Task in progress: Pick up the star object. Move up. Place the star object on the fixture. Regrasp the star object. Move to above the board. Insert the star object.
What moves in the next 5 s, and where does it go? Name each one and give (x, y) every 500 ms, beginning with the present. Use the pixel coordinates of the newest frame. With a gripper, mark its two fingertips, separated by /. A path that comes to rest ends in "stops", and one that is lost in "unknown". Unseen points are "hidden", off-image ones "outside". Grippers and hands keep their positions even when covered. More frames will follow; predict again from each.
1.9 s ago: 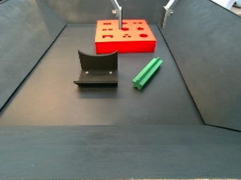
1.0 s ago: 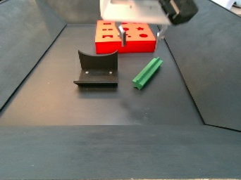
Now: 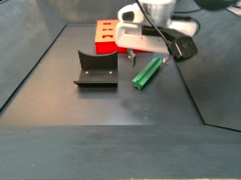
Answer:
green star-shaped peg: (148, 73) (146, 73) (146, 73) (146, 71) (147, 62) (149, 48) (152, 31) (149, 16) (137, 8) (122, 4) (111, 10)
gripper: (135, 67)/(160, 71) (142, 69)/(153, 72) (142, 69)/(153, 72) (143, 69)/(154, 71) (143, 58)/(155, 61) (144, 47)/(157, 49) (147, 29)/(161, 31) (144, 13)/(158, 16) (129, 5)/(142, 7) (117, 1)/(130, 3) (105, 7)/(118, 8)

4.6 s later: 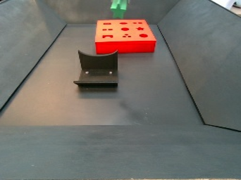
green star-shaped peg: (119, 3) (109, 12) (98, 20) (96, 33) (97, 48) (98, 57) stops
gripper: (114, 1)/(127, 2) (102, 10)/(116, 12) (90, 17)/(104, 18) (90, 17)/(104, 17) (92, 38)/(105, 38) (91, 55)/(103, 54) (85, 55)/(108, 55) (79, 41)/(108, 42) (76, 20)/(108, 20) outside outside

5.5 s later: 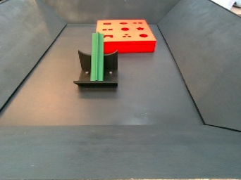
green star-shaped peg: (97, 57) (97, 57) (97, 57) (97, 57) (97, 57) (97, 57) (97, 57) (97, 52) (96, 40) (94, 24) (92, 5)
gripper: outside outside outside outside outside (82, 23)/(111, 21) (84, 42)/(111, 40) (93, 51)/(104, 51) (91, 38)/(103, 37) (88, 16)/(102, 16) outside

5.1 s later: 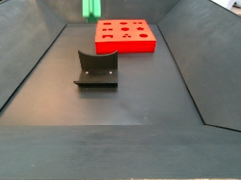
green star-shaped peg: (92, 1) hidden hidden hidden hidden hidden hidden (129, 0) (134, 2) (140, 7) (141, 10)
gripper: outside outside outside outside outside outside outside outside outside outside outside/(148, 1)

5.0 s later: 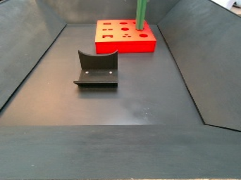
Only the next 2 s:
green star-shaped peg: (141, 10) (142, 10) (142, 12) (140, 16) (137, 20)
red board with shaped holes: (125, 36) (126, 36) (126, 36) (123, 37) (119, 38)
gripper: outside/(148, 1) (140, 0)/(149, 1) (140, 3)/(149, 4) (137, 11)/(145, 12) (134, 17)/(142, 18)

